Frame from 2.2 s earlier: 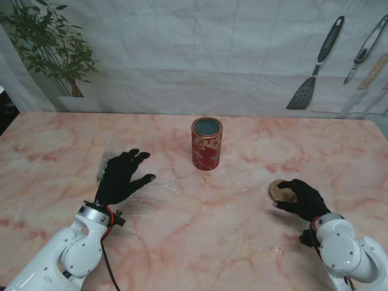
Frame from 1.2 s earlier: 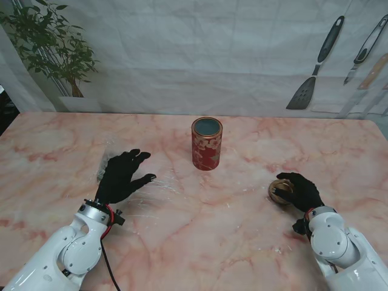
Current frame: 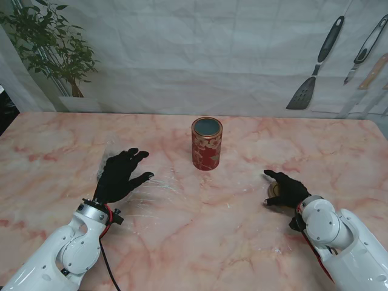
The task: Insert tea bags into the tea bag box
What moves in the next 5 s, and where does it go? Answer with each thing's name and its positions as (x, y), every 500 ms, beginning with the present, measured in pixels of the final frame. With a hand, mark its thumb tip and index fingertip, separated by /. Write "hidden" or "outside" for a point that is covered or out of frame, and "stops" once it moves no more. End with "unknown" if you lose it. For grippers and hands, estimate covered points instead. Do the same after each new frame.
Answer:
right robot hand: (264, 202)/(264, 172) (269, 206)/(262, 173) (273, 206)/(262, 174) (274, 207)/(262, 177) (274, 208)/(262, 177) (274, 207)/(263, 176) (273, 206)/(265, 173) (273, 205)/(267, 172) (274, 202)/(269, 168) (273, 196)/(270, 166) (273, 193)/(270, 167)

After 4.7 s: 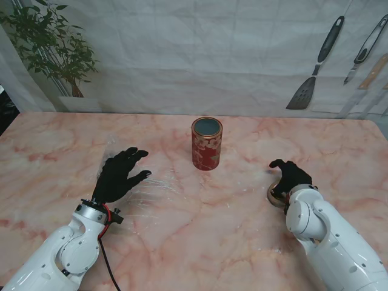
round gold lid: (281, 193) (280, 194) (288, 190) (291, 184) (287, 172) (278, 157) (271, 144) (258, 131) (248, 121) (237, 115) (231, 110)
right robot hand: (272, 193)/(270, 165) (273, 193)/(269, 169) (276, 189)/(272, 177) (277, 182)/(273, 173) (274, 167)/(270, 158) (267, 152)/(263, 143) (262, 138)/(258, 130) (251, 126)/(247, 118) (242, 115)/(239, 106) (233, 109)/(230, 100) (227, 103)/(224, 94)

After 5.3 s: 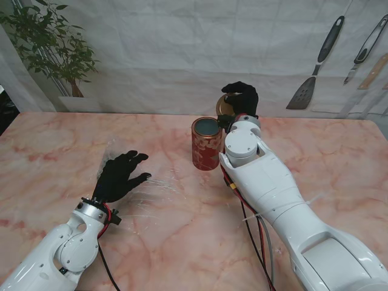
round gold lid: (229, 106) (218, 108) (209, 110) (207, 116) (208, 118) (207, 118) (205, 119) (204, 119) (205, 120) stops
right robot hand: (226, 99)/(222, 90) (214, 101)/(211, 92) (206, 102)/(203, 93) (204, 108)/(200, 100) (205, 110)/(200, 102) (203, 110)/(199, 103) (202, 110)/(197, 103) (200, 111)/(195, 103) (202, 112)/(197, 104) stops

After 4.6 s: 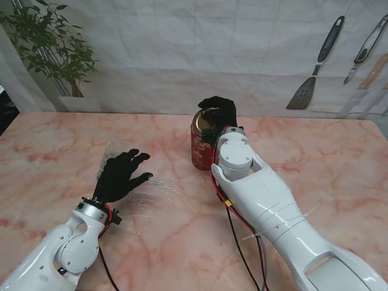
right robot hand: (203, 113)/(199, 105) (204, 114)/(200, 106) (205, 114)/(201, 107) (208, 112)/(203, 105) (209, 110)/(206, 103) (209, 108)/(208, 102) (209, 108)/(208, 102) (209, 108)/(208, 103) (209, 109)/(209, 105) (207, 109)/(208, 101) (208, 108)/(211, 95)

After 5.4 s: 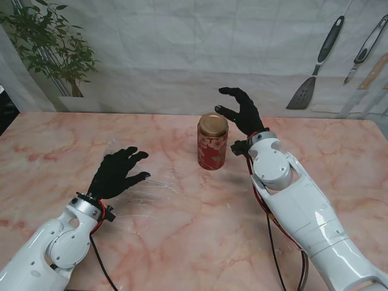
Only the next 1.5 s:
right robot hand: (216, 108)/(219, 90) (240, 133)/(244, 112) (250, 160)/(254, 139) (251, 179)/(255, 157)

